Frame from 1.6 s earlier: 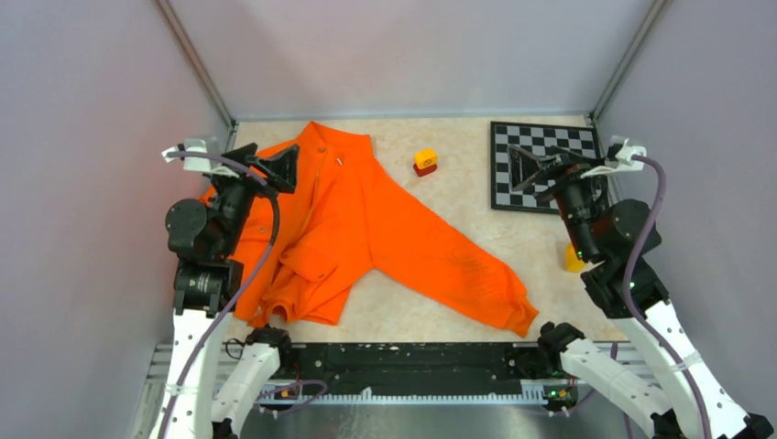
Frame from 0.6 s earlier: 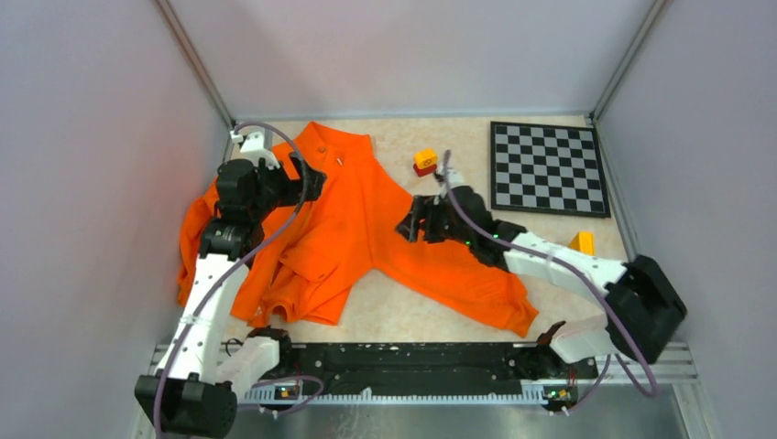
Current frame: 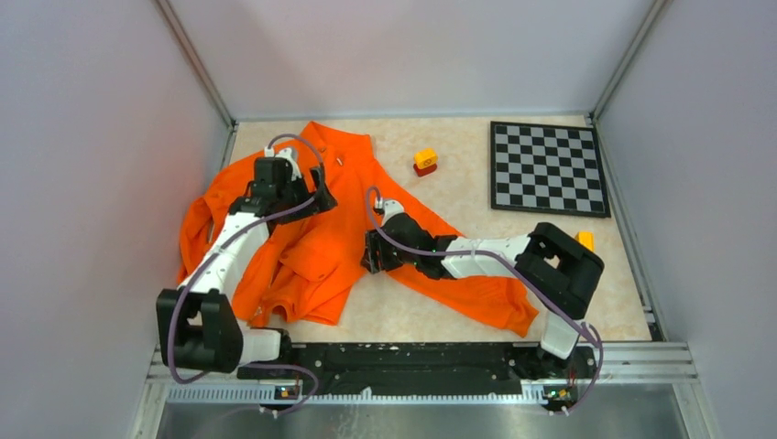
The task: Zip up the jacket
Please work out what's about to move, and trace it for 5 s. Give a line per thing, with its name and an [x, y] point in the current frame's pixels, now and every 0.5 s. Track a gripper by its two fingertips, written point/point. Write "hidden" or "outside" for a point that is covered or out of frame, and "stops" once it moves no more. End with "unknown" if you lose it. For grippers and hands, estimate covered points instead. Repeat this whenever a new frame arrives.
left gripper: [336, 203]/[318, 170] [336, 199]/[316, 179] [336, 195]/[314, 188] [339, 189]/[314, 185] [326, 187]/[320, 153] [322, 200]/[316, 167] [322, 199]/[316, 165] [325, 200]/[319, 166] [330, 225]/[321, 203] [335, 250]/[323, 240] [341, 273]/[325, 275]
right gripper: [364, 266]/[367, 239] [382, 259]/[384, 239] [400, 252]/[402, 240] [403, 250]/[406, 239] [350, 267]/[360, 238] [319, 293]/[323, 270] [316, 291]/[316, 280] [340, 293]/[338, 285] [347, 292]/[346, 284] [354, 290]/[354, 283] [360, 289]/[361, 283]

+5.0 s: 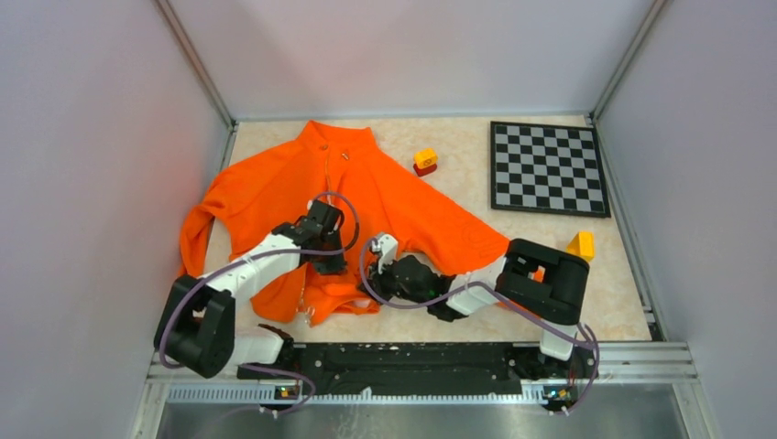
left gripper: [341, 272]/[325, 274] [342, 269]/[328, 273] [344, 266]/[330, 272] [333, 271]/[318, 278] [328, 270]/[311, 279] [327, 260]/[313, 269] [331, 243]/[323, 250] [337, 232]/[331, 239] [341, 228]/[335, 235] [349, 234]/[344, 240] [361, 248]/[357, 253]
right gripper: [359, 289]/[361, 283] [368, 283]/[369, 277] [377, 277]/[377, 272] [377, 277]/[377, 272] [377, 278]/[377, 273] [375, 275]/[375, 270] [369, 267]/[375, 257] [356, 261]/[372, 242] [341, 270]/[359, 247] [352, 264]/[361, 252] [360, 262]/[362, 256]

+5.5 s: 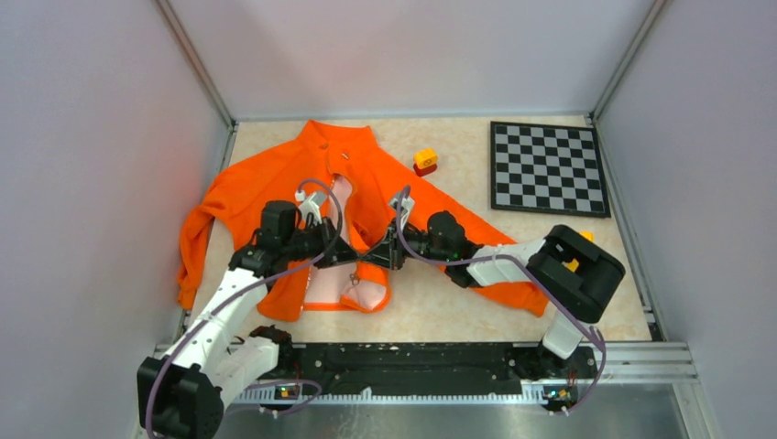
right gripper: [362, 260]/[364, 255] [369, 252]/[380, 239] [357, 273]/[368, 256] [355, 268]/[364, 255] [357, 264]/[361, 257] [360, 262]/[364, 256] [363, 255]/[366, 250] [364, 254]/[366, 250] [364, 254]/[366, 249] [366, 256]/[369, 251] [368, 262]/[371, 257]

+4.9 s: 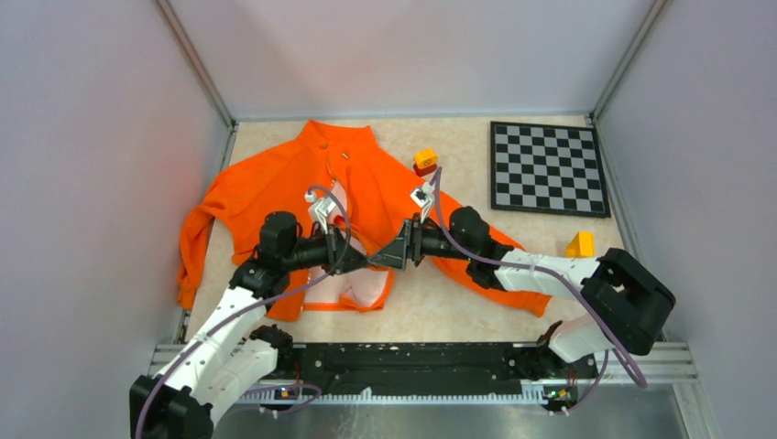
left gripper: [370, 261]/[367, 266] [370, 261]/[367, 266] [373, 261]/[369, 266] [373, 263]/[369, 268] [373, 264]/[369, 269] [366, 255]/[362, 260] [340, 251]/[315, 260] [321, 258]/[295, 262] [314, 250]/[301, 250] [320, 215]/[308, 217] [330, 218]/[298, 226]

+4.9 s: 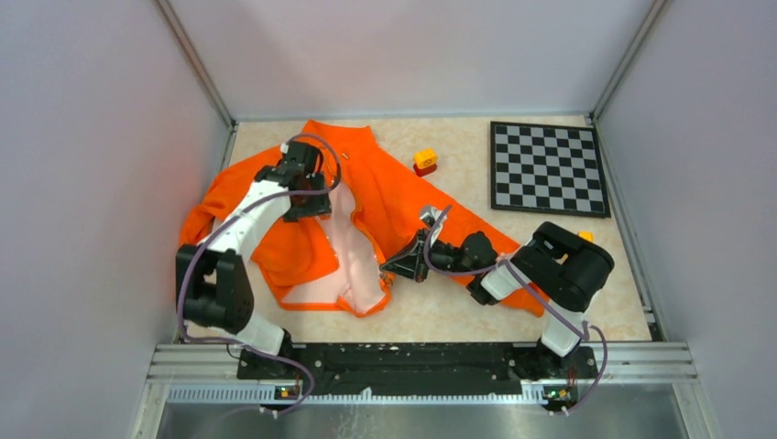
left gripper: [329, 213]/[295, 221] [335, 248]/[315, 254] [334, 259]/[318, 267] [332, 258]/[318, 267] [323, 253]/[313, 259] [322, 247]/[312, 253] [326, 244]/[307, 256] [327, 246]/[307, 257] [327, 251]/[312, 258] [325, 252]/[315, 256] [326, 246]/[316, 254]

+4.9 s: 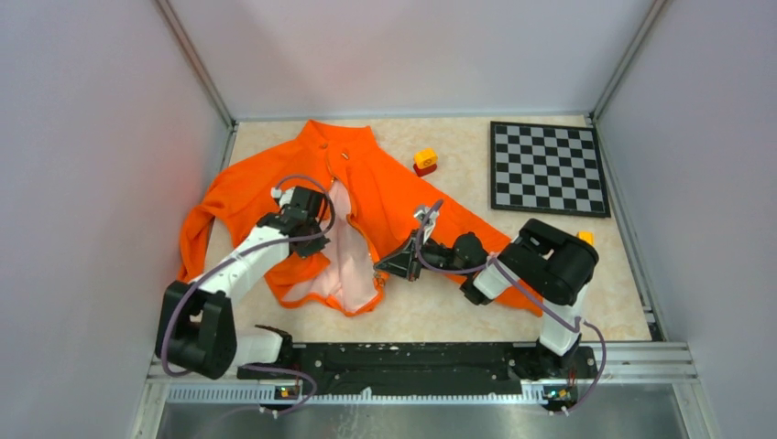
left gripper: [325, 246]/[314, 255] [329, 244]/[323, 250] [330, 243]/[327, 247] stops
right gripper: [373, 267]/[374, 263] [358, 261]/[359, 257] [348, 258]/[350, 254] [345, 255]/[346, 252] [343, 253]/[344, 249] [342, 252]/[343, 248] [341, 251]/[342, 247] [340, 250]/[342, 247] stops

